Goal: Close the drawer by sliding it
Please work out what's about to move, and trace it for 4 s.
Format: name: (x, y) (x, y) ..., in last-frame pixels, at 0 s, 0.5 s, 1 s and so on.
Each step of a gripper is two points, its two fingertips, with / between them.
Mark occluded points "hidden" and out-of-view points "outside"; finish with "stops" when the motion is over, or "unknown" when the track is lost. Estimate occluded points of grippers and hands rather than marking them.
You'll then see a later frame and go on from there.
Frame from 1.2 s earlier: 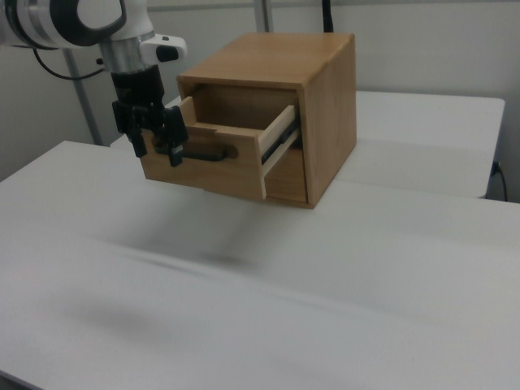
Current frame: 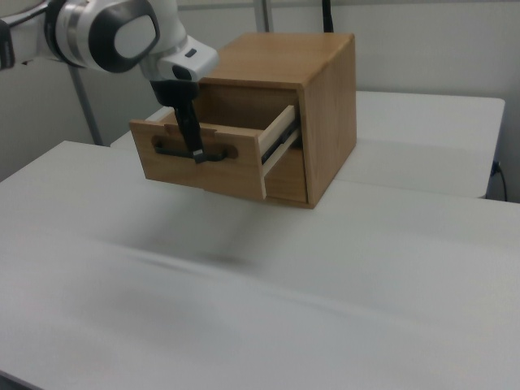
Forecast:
wooden drawer with black handle: (213, 148) (213, 148) (213, 148) (219, 142) (225, 136) (232, 128) (240, 120) (244, 115) (244, 115)
robot gripper: (195, 148)/(200, 162) (184, 156)/(200, 166) (176, 163)/(200, 170) (191, 156)/(207, 160) (207, 149)/(214, 151) (220, 140)/(225, 141) (231, 129)/(238, 131) (213, 130)/(227, 135) (164, 140)/(192, 152)

